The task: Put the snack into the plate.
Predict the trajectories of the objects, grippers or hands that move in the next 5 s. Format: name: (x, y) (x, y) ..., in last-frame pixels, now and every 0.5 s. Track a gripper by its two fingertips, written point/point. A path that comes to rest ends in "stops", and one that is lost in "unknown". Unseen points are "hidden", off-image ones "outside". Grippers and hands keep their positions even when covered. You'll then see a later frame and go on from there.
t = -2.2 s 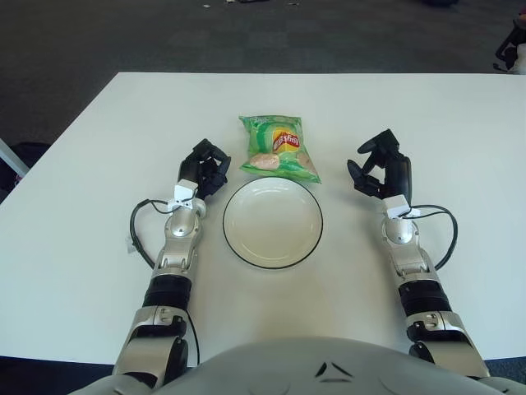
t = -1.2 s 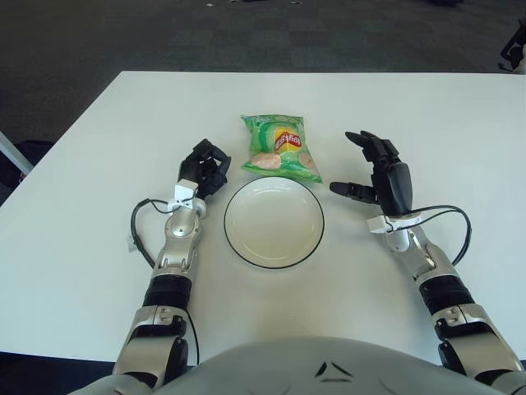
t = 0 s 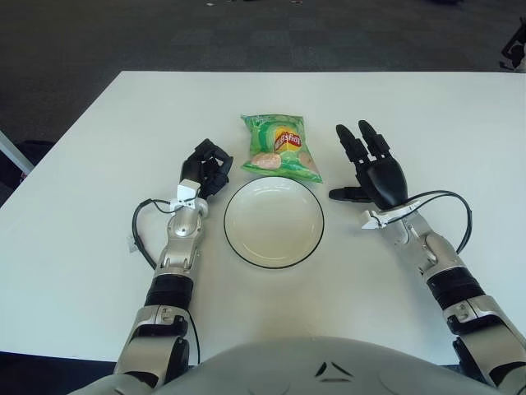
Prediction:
right gripper: (330, 194)/(338, 126) (327, 195)/(331, 126) (325, 195)/(325, 126) (322, 193)/(324, 125) (320, 191)/(322, 125) (317, 189)/(321, 124) (314, 186)/(319, 123) (311, 185)/(316, 121) (308, 183)/(313, 120) (306, 180)/(310, 119) (305, 177)/(306, 123)

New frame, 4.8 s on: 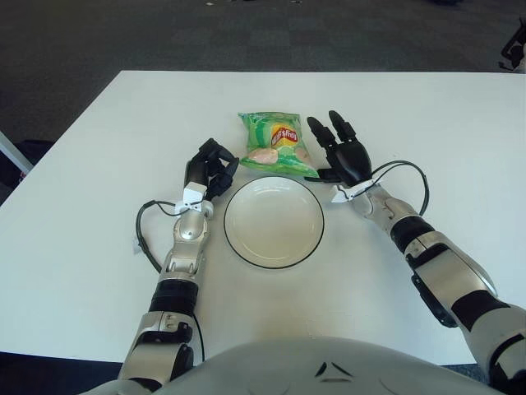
green bag of chips: (276, 143) (276, 143) (276, 142) (279, 141) (301, 150) (308, 153) (316, 156) (324, 163) stops
right gripper: (305, 178)/(308, 118) (304, 177)/(303, 131) (305, 173)/(307, 146) (311, 170)/(316, 146) (338, 174)/(344, 152) (346, 178)/(353, 157) (353, 186)/(361, 165) (358, 205)/(361, 169) (361, 220)/(357, 164) (383, 212)/(385, 151) (388, 210)/(394, 144)

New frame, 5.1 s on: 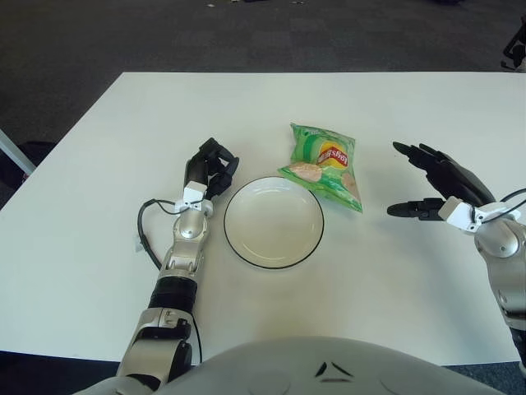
green bag of chips: (324, 165) (324, 165) (324, 165) (324, 165) (324, 165) (325, 165) (327, 164) (330, 161) (339, 150) (347, 146) (351, 146)
right gripper: (387, 211)/(394, 144) (362, 217)/(366, 146) (352, 209)/(350, 137) (338, 197)/(329, 128) (330, 196)/(316, 132) (329, 202)/(311, 144) (330, 202)/(314, 146) (332, 199)/(316, 146) (335, 184)/(331, 141) (344, 179)/(345, 137) (355, 179)/(354, 137)

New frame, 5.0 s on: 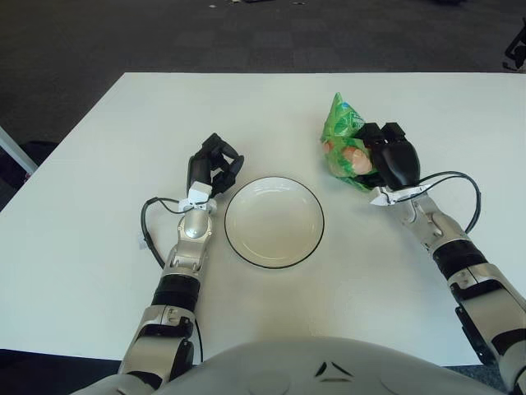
green bag of chips: (351, 146) (338, 140) (317, 144) (300, 159) (288, 173) (281, 184) (280, 191) (278, 204) stops
right gripper: (355, 179)/(354, 137) (348, 177)/(343, 132) (342, 185)/(327, 136) (339, 191)/(308, 149) (332, 198)/(293, 162) (324, 205)/(284, 172) (324, 218)/(280, 180) (323, 224)/(269, 168) (334, 221)/(274, 158) (351, 212)/(289, 144) (371, 196)/(315, 121)

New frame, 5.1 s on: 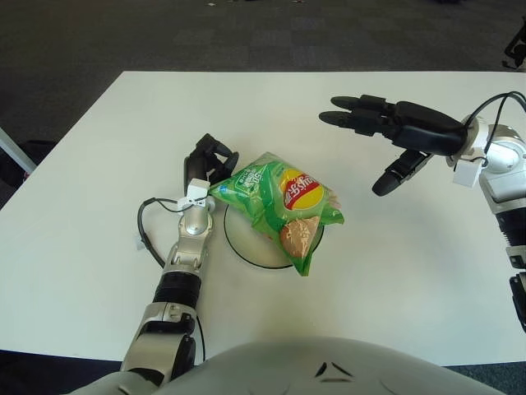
left gripper: (230, 177)/(238, 153) (229, 176)/(237, 152) (228, 176)/(235, 152) (226, 176)/(233, 151) (225, 175)/(231, 150) (223, 173)/(227, 150) (221, 171)/(220, 151) (220, 171)/(212, 157) (222, 173)/(213, 161) stops
right gripper: (375, 193)/(320, 116) (365, 165)/(334, 86) (372, 152)/(338, 105) (371, 153)/(341, 132) (366, 162)/(346, 162) (367, 161)/(349, 174) (370, 158)/(349, 178) (372, 153)/(351, 170) (357, 149)/(360, 142) (354, 148)/(357, 141) (352, 148)/(355, 140)

